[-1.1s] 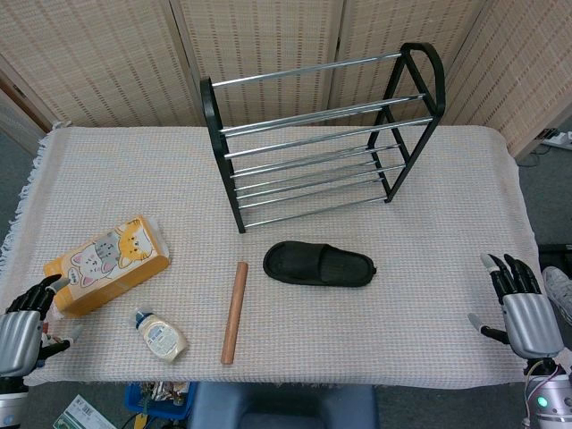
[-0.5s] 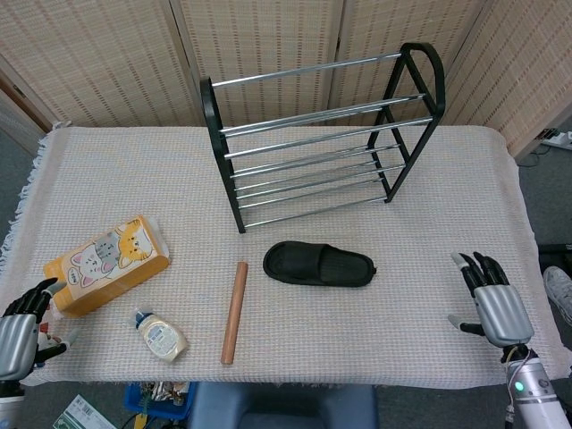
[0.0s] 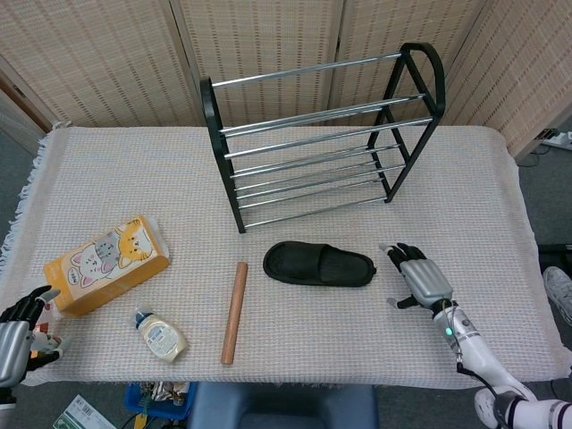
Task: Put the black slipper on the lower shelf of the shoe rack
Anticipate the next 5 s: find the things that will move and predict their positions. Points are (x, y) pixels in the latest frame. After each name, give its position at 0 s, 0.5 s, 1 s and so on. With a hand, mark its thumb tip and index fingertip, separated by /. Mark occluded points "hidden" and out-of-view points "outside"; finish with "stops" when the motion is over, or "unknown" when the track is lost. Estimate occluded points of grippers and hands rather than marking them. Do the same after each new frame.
black slipper: (319, 264) (319, 264) (318, 261) (316, 256) (333, 216) (318, 196) (311, 185) (310, 187) (312, 194) (311, 193) (308, 190)
left robot hand: (70, 340)/(60, 291) (69, 340)/(60, 292) (67, 341)/(56, 293) (64, 342)/(53, 294) (64, 342)/(52, 294) (55, 343)/(42, 298) stops
right robot hand: (388, 298)/(380, 244) (353, 291)/(342, 238) (339, 288)/(329, 239) (334, 282)/(327, 240) (349, 243)/(350, 200) (331, 223)/(338, 182) (323, 212)/(335, 170) (321, 214)/(331, 169) (324, 223)/(329, 175) (335, 235)/(337, 184) (345, 249)/(341, 196)

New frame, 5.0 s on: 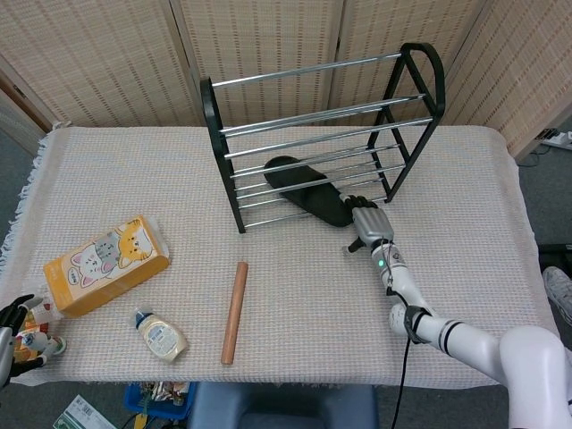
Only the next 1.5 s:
left robot hand: (56, 342)/(43, 298) (56, 342)/(43, 298) (54, 341)/(40, 298) (63, 335)/(51, 289)
right robot hand: (345, 249)/(341, 196) (333, 258)/(325, 205) (352, 256)/(349, 201) (419, 280)/(424, 221)

